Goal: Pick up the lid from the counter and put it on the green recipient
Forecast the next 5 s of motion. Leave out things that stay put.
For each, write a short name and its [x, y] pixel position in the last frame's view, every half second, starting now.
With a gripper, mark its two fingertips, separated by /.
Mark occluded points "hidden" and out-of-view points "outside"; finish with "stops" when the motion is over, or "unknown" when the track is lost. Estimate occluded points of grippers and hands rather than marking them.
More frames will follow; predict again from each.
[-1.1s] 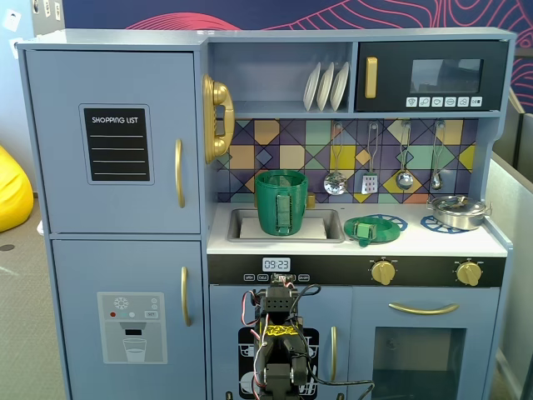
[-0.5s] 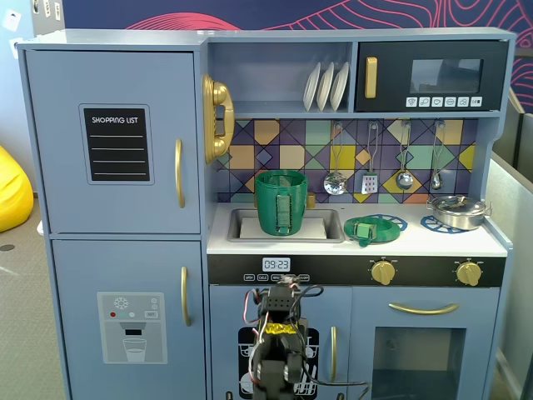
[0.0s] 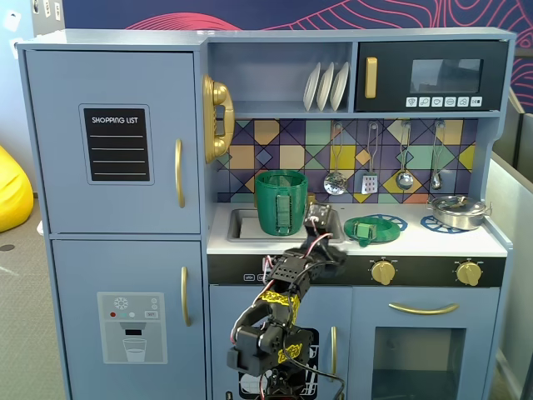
green round lid: [371, 230] [371, 230] [371, 230] [371, 230] [345, 201] [319, 172] [296, 168] [283, 175] stops
black robot gripper: [322, 242]/[341, 245] [334, 238]/[351, 241] [345, 234]/[361, 236] [356, 229]/[371, 232] [333, 200]/[348, 201] [310, 170]/[325, 171] [290, 166]/[305, 167] [277, 173]/[292, 173] [274, 174]/[295, 173] [272, 195]/[294, 194] [272, 222]/[291, 222]

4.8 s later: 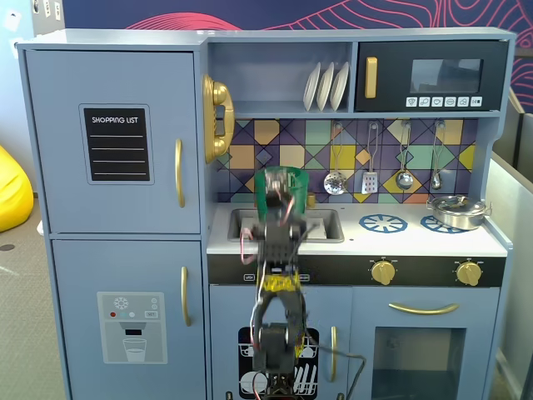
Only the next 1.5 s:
black robot gripper: [271, 210]/[291, 210] [274, 240]/[290, 240] [277, 270]/[288, 270] [280, 294]/[286, 294]

